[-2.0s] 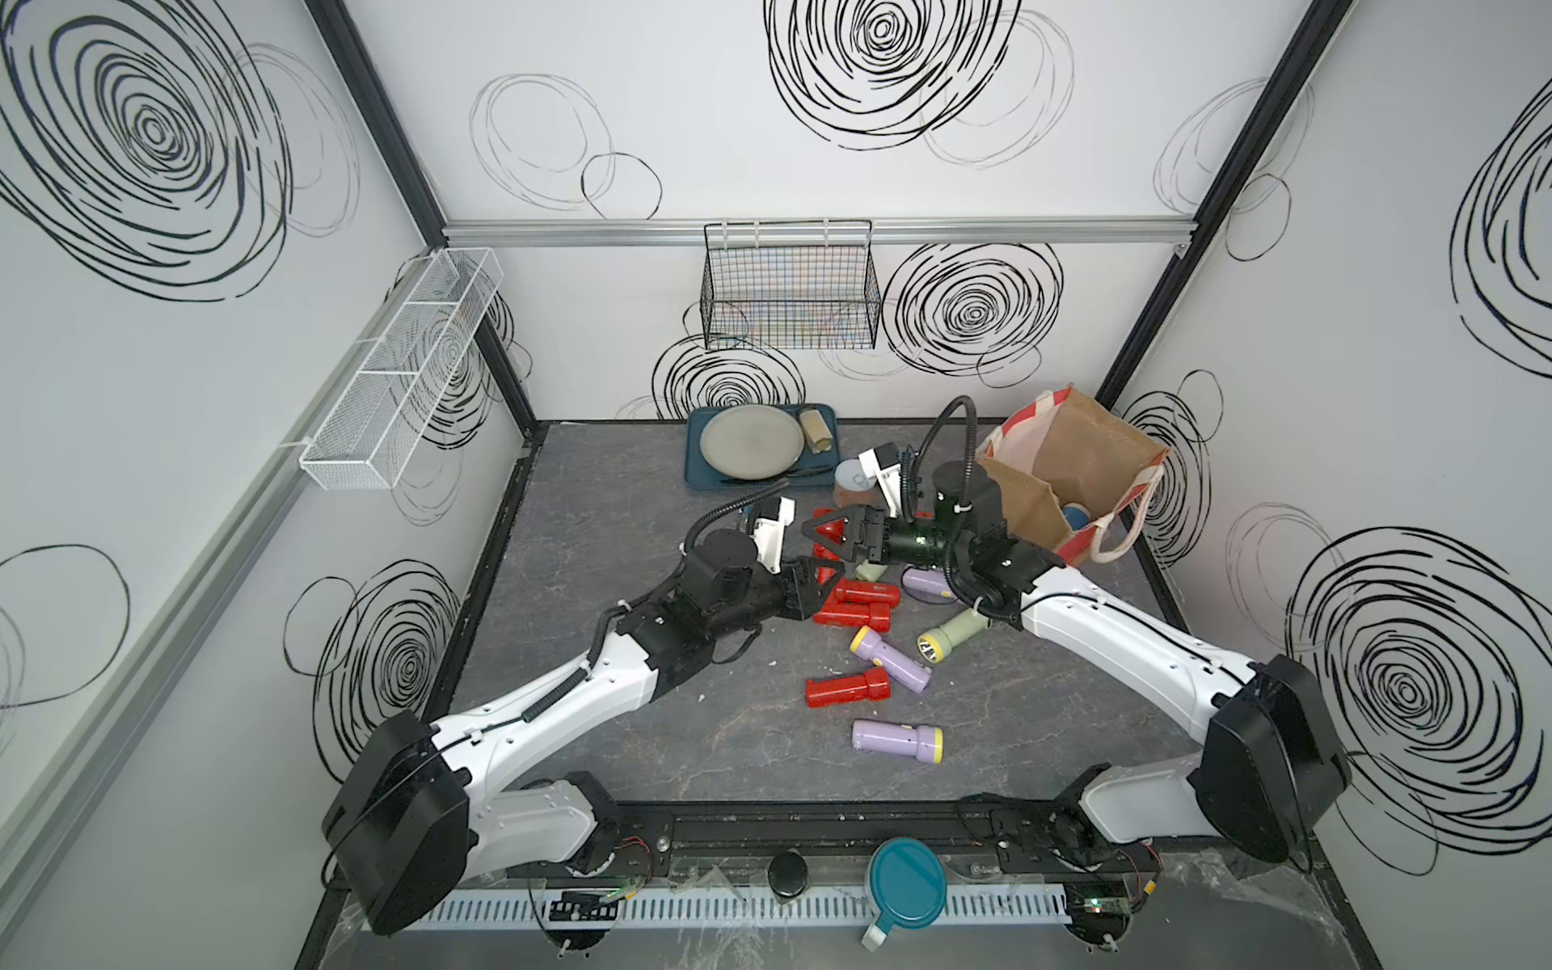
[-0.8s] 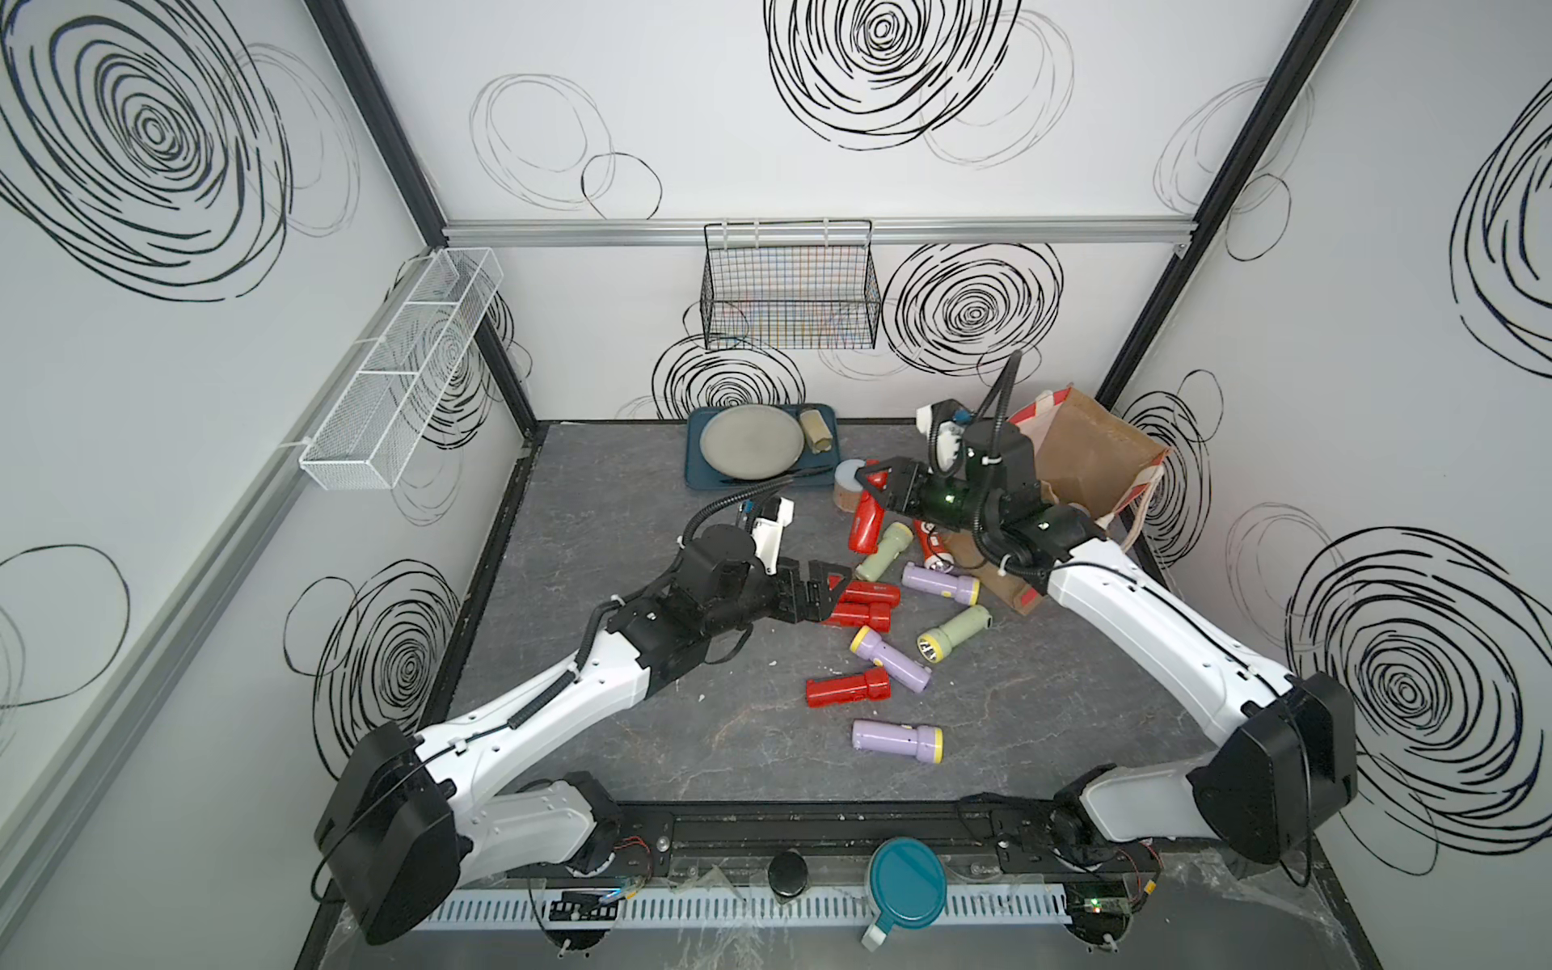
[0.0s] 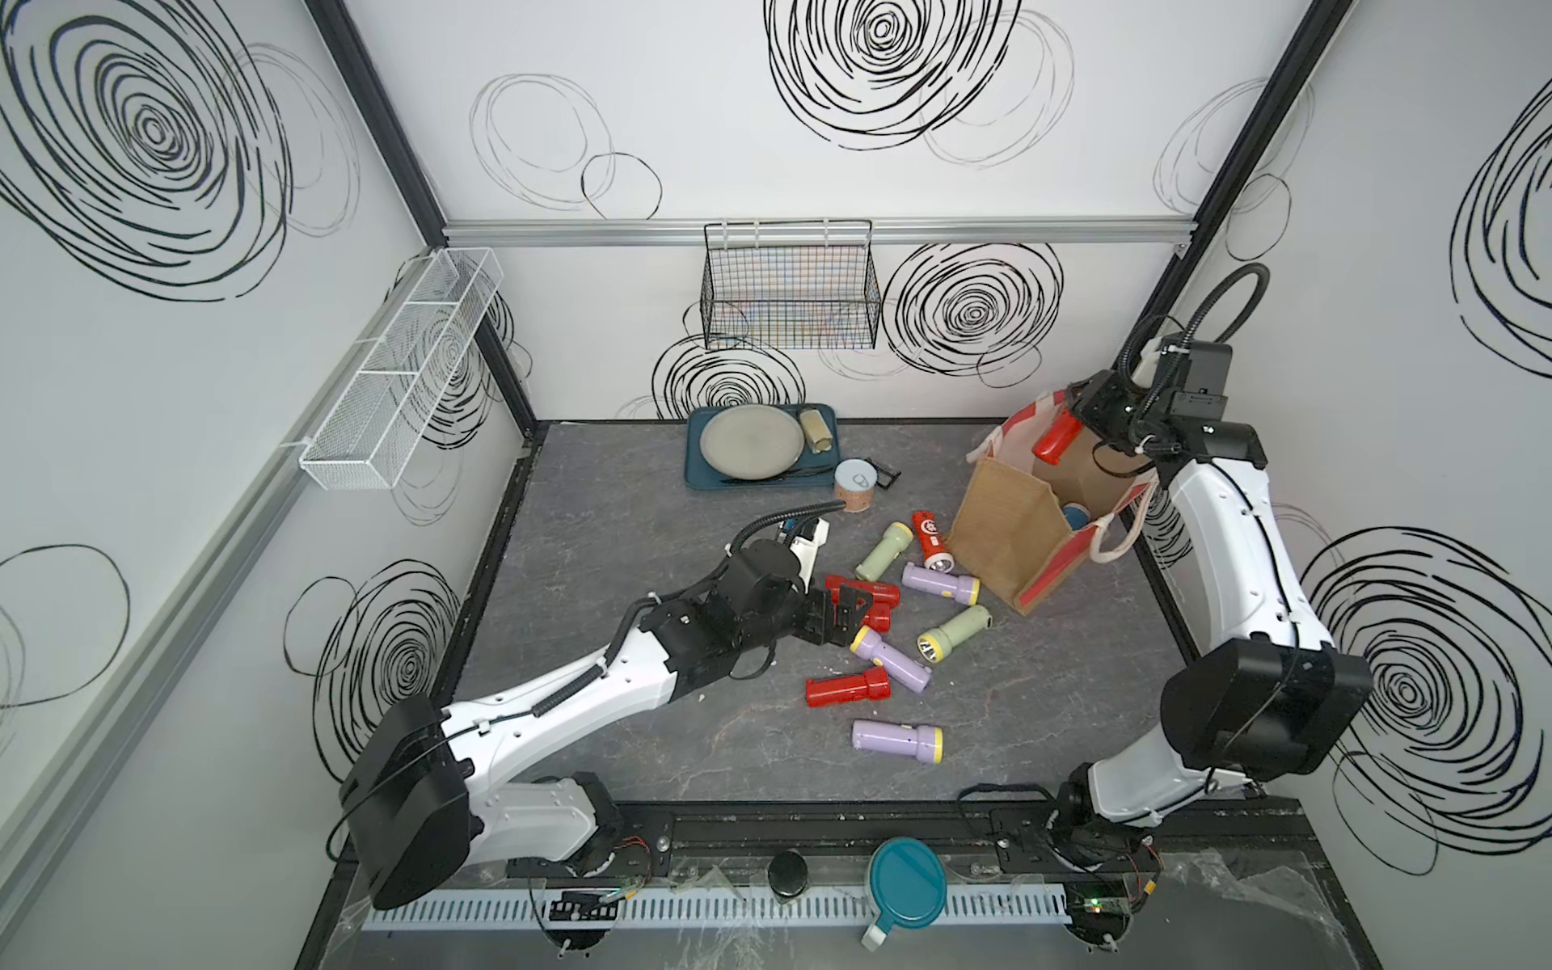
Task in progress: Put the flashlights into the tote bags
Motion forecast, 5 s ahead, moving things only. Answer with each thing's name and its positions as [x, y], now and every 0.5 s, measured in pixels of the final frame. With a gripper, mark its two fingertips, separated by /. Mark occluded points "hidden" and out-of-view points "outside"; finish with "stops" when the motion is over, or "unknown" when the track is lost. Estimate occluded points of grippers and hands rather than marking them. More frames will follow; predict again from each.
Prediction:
red flashlight: [1065, 429] [1068, 460] [1065, 483] [1060, 490] hidden hidden hidden hidden hidden hidden hidden
red flashlight: [846, 689] [846, 689] [846, 689] [846, 689] [846, 689] [846, 689] [847, 690] [844, 692] [818, 669] [794, 593] [801, 553]
robot's left gripper: [813, 582]/[870, 599] [812, 582]/[870, 599] [808, 584]/[866, 602] [807, 605]/[864, 631] [818, 650]/[864, 689] [829, 671]/[863, 711] [843, 670]/[869, 705] [840, 675]/[857, 698] [813, 665]/[831, 680] [790, 575]/[810, 574] [803, 497]/[814, 487]
robot's right gripper: [1069, 390]/[1091, 409] [1073, 430]/[1095, 449] [1058, 463]/[1081, 480] [1036, 454]/[1078, 478] [1036, 396]/[1097, 425] [982, 418]/[1049, 440] [946, 488]/[1013, 509] [949, 499]/[1017, 522] [919, 533]/[984, 549] [850, 553]/[894, 552] [811, 568]/[838, 563]

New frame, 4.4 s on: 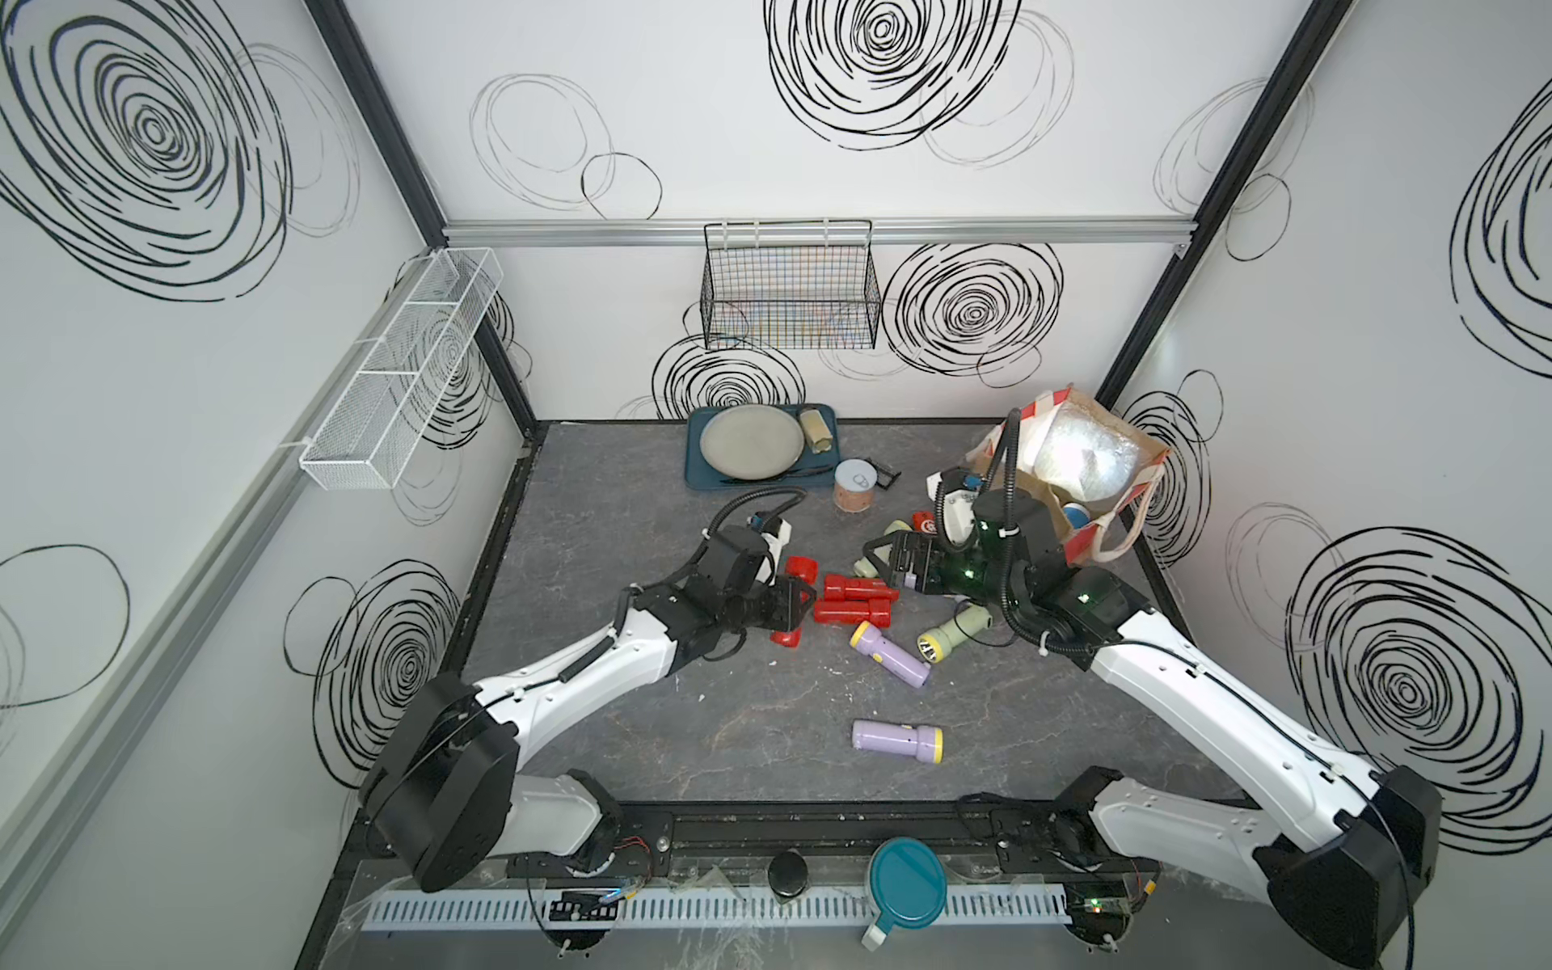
red flashlight: [793, 601] [799, 561] [806, 521] [810, 497] [812, 497] [816, 497] [879, 486] [992, 432] [1064, 426] [1080, 455] [1067, 474]
robot's left gripper: [794, 594]/[814, 596] [799, 508]/[811, 499] [812, 494]/[821, 483] [817, 494]/[826, 483] [821, 496]/[829, 486] [818, 499]/[829, 484] [793, 505]/[820, 482] [796, 545]/[848, 543] [811, 551]/[868, 559] [814, 557]/[872, 570] [807, 575]/[867, 584]
robot's right gripper: [864, 550]/[914, 553] [815, 567]/[843, 560] [802, 551]/[826, 546] [802, 536]/[814, 535] [800, 537]/[810, 537] [803, 536]/[813, 536] [849, 520]/[868, 522] [955, 434]/[977, 444] [1041, 439]/[1062, 453] [1055, 463]/[1074, 478] [1046, 476]/[1065, 490]

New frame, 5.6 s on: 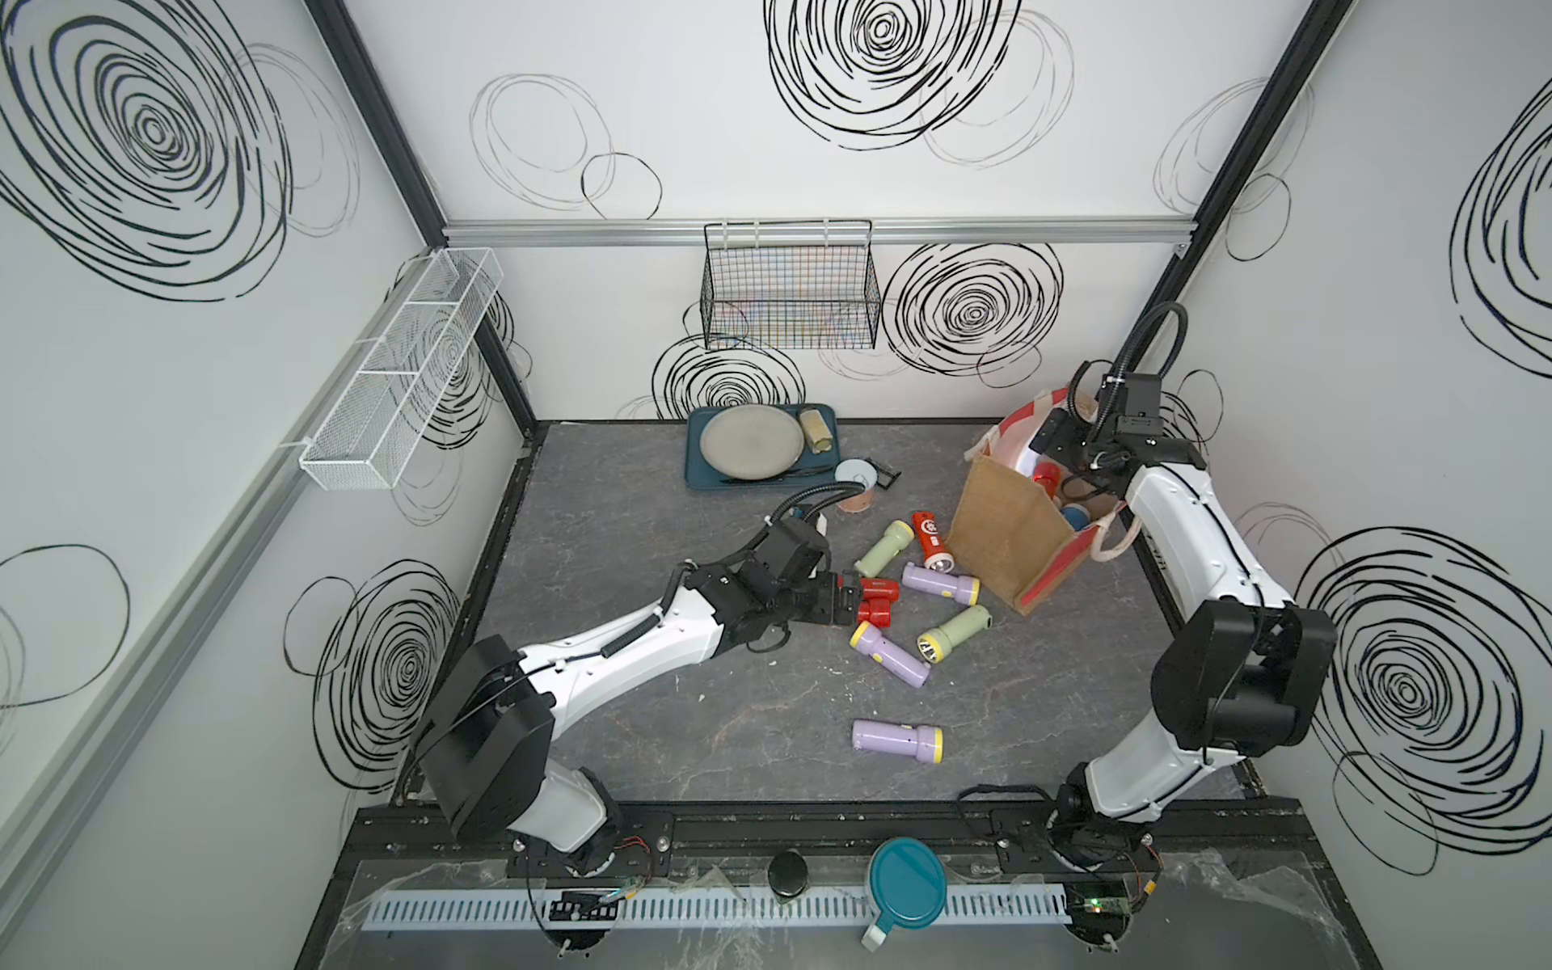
purple flashlight with yellow rim: [890, 657] [890, 657] [890, 657] [890, 657] [886, 660] [877, 668] [856, 673] [843, 676] [838, 671] [834, 664] [834, 633]
robot's left gripper: [802, 587]/[861, 593] [819, 622]/[870, 632] [845, 655]/[899, 657] [868, 672]/[906, 660] [873, 673]/[914, 659] [861, 670]/[894, 660] [821, 660]/[859, 661] [810, 670]/[846, 674] [822, 680]/[846, 685] [807, 677]/[830, 681] [830, 634]/[852, 640]
robot's right gripper: [1040, 433]/[1090, 462] [997, 411]/[1062, 433] [965, 463]/[1034, 475] [962, 514]/[1029, 521] [968, 521]/[1033, 529] [970, 520]/[1034, 528] [956, 516]/[1021, 524] [942, 518]/[1007, 526] [931, 519]/[995, 528] [933, 509]/[996, 521] [896, 522]/[943, 529]

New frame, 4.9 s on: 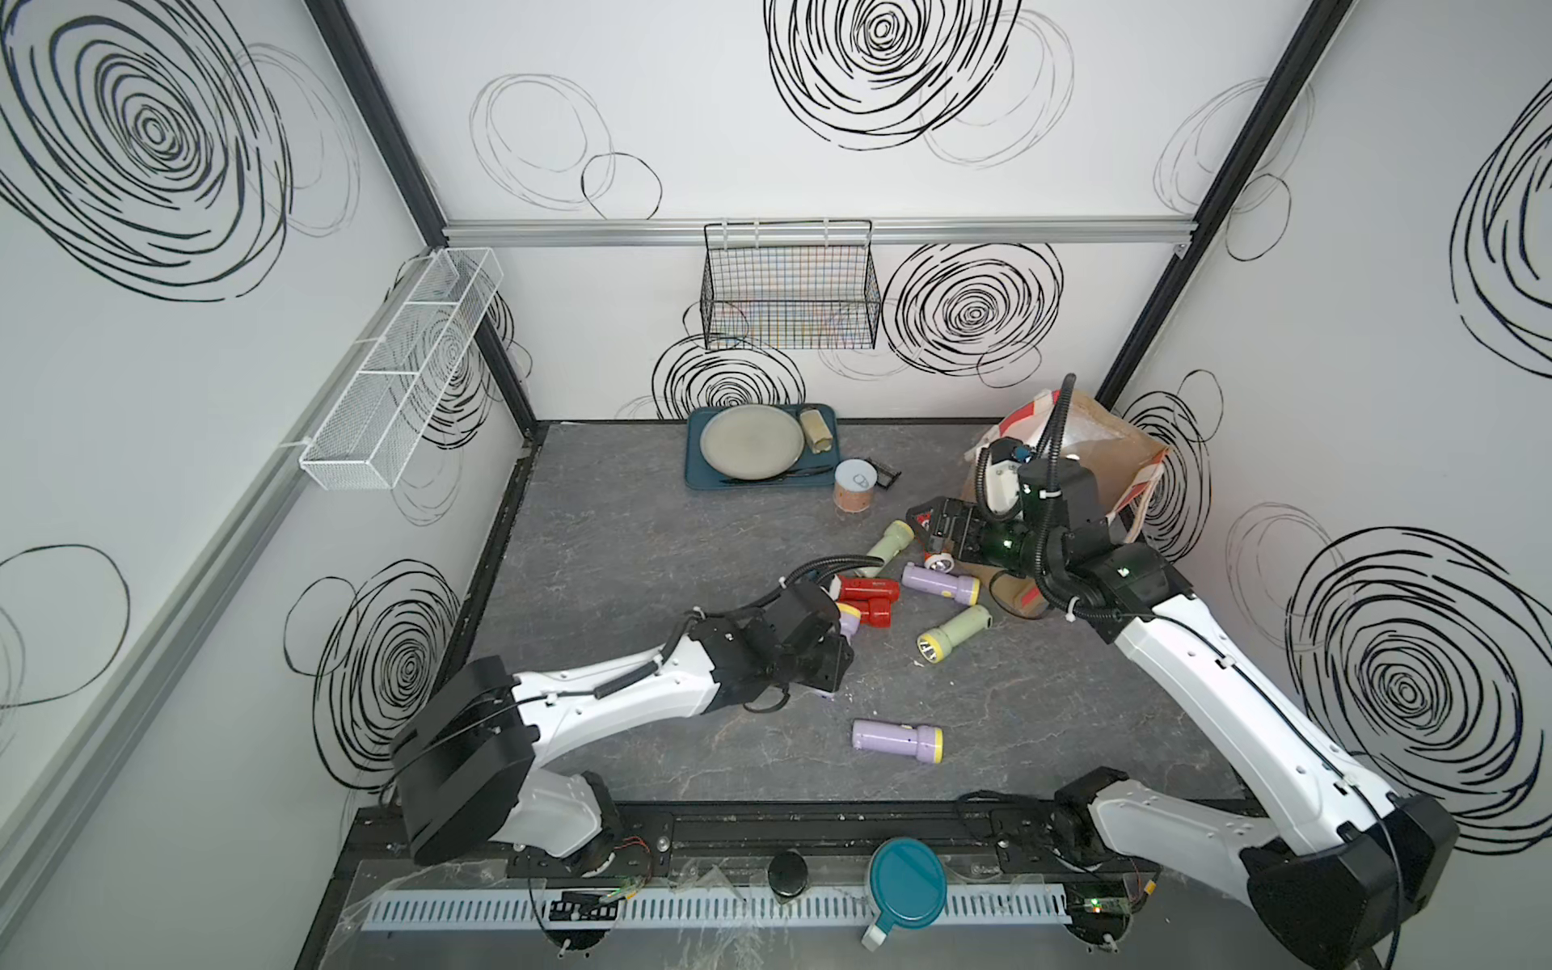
purple flashlight with yellow rim: [832, 650] [844, 567] [866, 550] [868, 550] [888, 537] [986, 472] [1083, 448] [1079, 464] [1068, 485] hidden hidden
robot's left gripper: [827, 650]/[850, 655] [843, 571]/[864, 575] [865, 549]/[884, 553] [871, 552]/[890, 556] [859, 550]/[900, 559] [840, 548]/[894, 561] [838, 555]/[895, 569] [840, 572]/[898, 590] [863, 619]/[918, 658] [864, 656]/[911, 710] [870, 676]/[907, 733]
robot's right gripper: [906, 516]/[960, 526] [867, 529]/[894, 530] [852, 522]/[874, 525] [848, 521]/[859, 522] [859, 510]/[872, 511] [965, 433]/[985, 441] [1089, 407]/[1109, 424] [1079, 430]/[1098, 448] [1044, 462]/[1065, 477] [1039, 455]/[1080, 479] [1033, 401]/[1093, 425]

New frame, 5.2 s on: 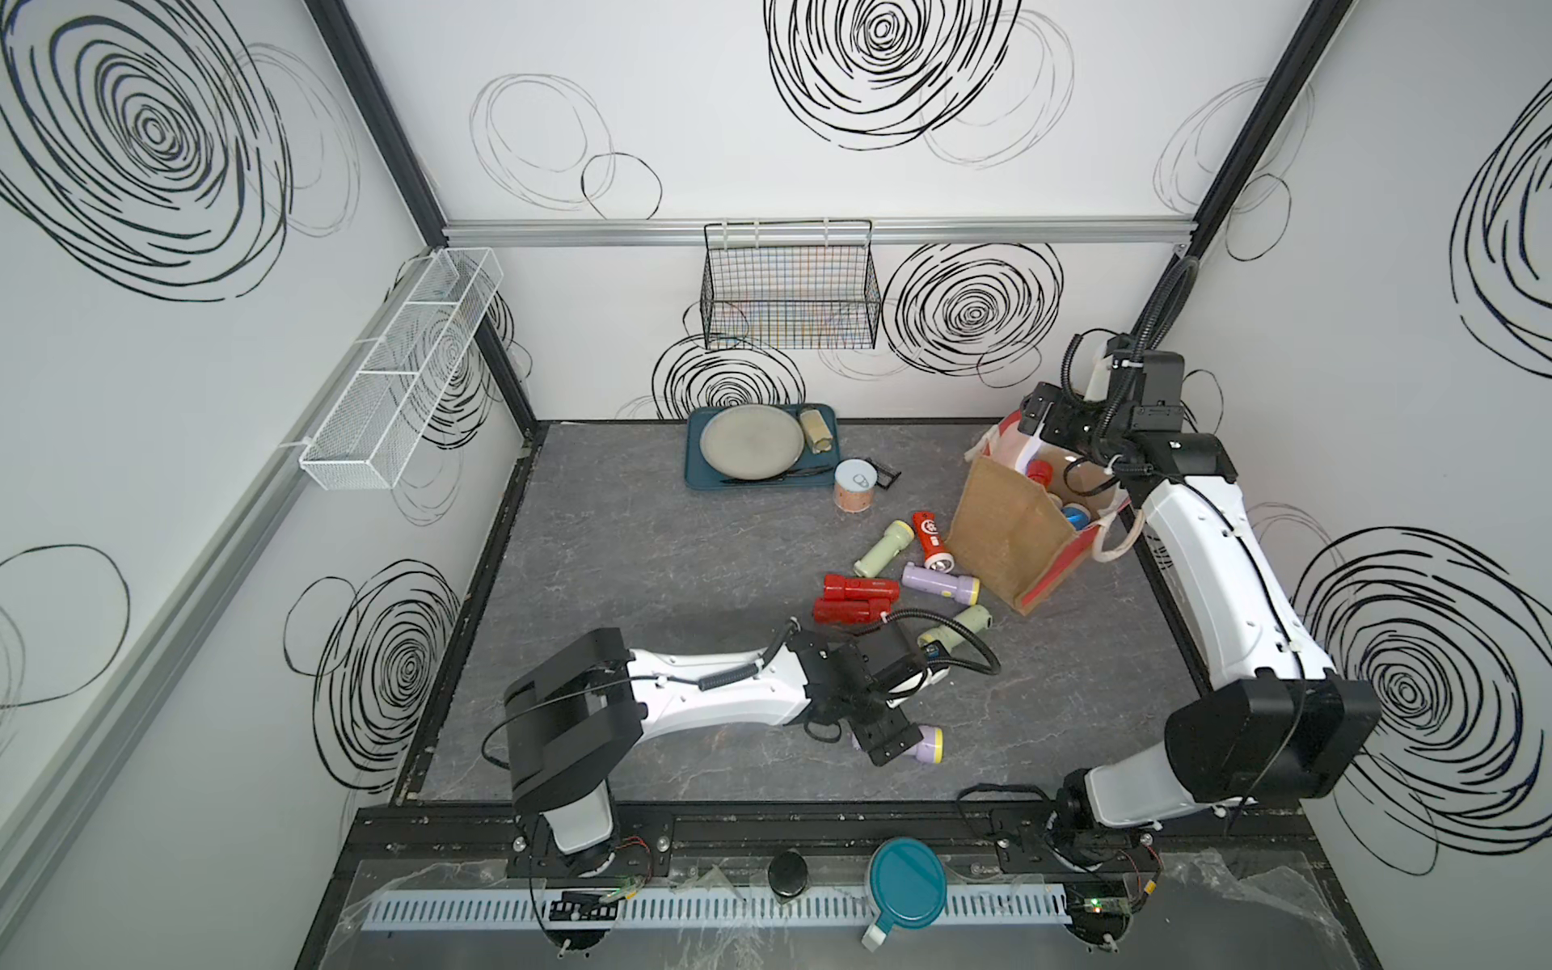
purple flashlight with yellow rim: [897, 740] [897, 740] [897, 740] [897, 735] [885, 674] [851, 565] [850, 512] [854, 512] [854, 512] [864, 508] [944, 477]
robot's left gripper: [878, 686]/[909, 744] [885, 711]/[905, 762] [884, 724]/[896, 762] [883, 732]/[892, 758] [866, 677]/[881, 699] [848, 577]/[869, 586] [850, 529]/[870, 532] [854, 527]/[873, 530] [854, 527]/[874, 531] [854, 530]/[873, 534] [836, 535]/[889, 550]
robot's right gripper: [1024, 403]/[1086, 425] [1014, 416]/[1080, 436] [1012, 425]/[1077, 446] [1011, 430]/[1076, 452] [976, 450]/[1035, 470] [918, 455]/[962, 468] [878, 492]/[907, 493] [844, 501]/[866, 501] [838, 489]/[856, 491] [833, 487]/[846, 489] [892, 459]/[910, 464]

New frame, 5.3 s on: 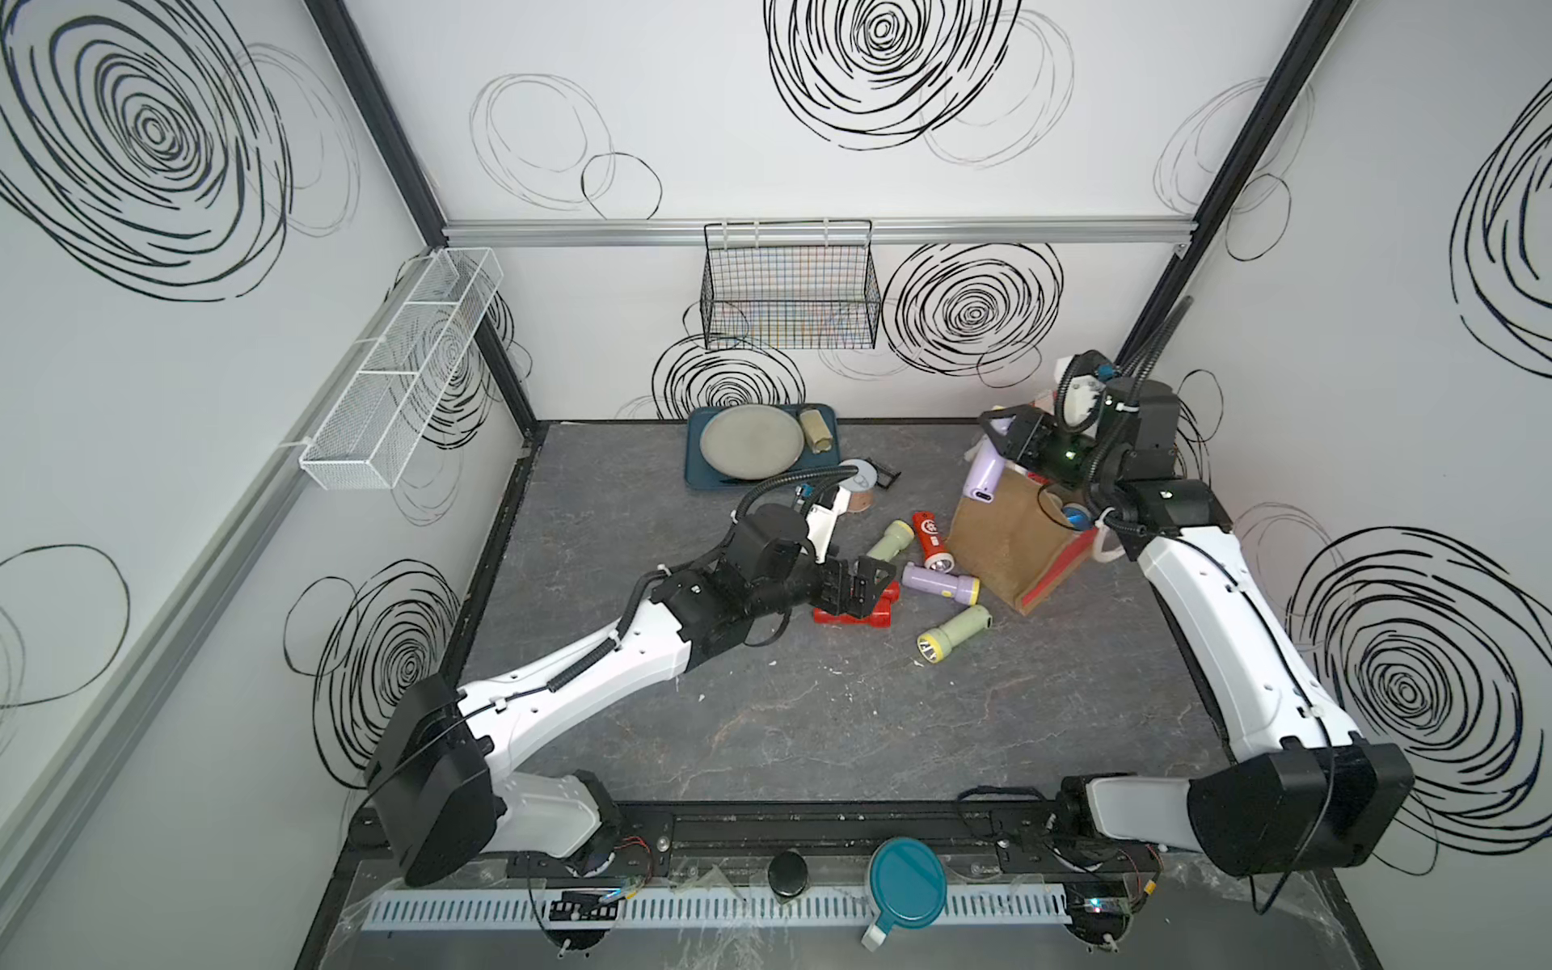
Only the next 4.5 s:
purple flashlight with yellow rim: [992, 458] [1066, 458] [1089, 466] [1077, 478] [1069, 496] [1069, 507] hidden hidden hidden hidden
robot's left gripper: [839, 551]/[895, 573] [866, 568]/[922, 600] [873, 572]/[930, 607] [876, 577]/[934, 613] [888, 603]/[941, 641] [904, 633]/[949, 672] [929, 630]/[970, 668] [927, 641]/[961, 674] [933, 643]/[957, 665] [929, 646]/[952, 665]
robot's right gripper: [984, 418]/[1004, 428] [1086, 406]/[1108, 424] [1087, 439]/[1109, 456] [1060, 460]/[1084, 475] [1050, 437]/[1099, 462] [1040, 407]/[1105, 432] [1022, 435]/[1093, 458] [1004, 459]/[1075, 481] [1012, 461]/[1083, 486] [1009, 473]/[1079, 498]

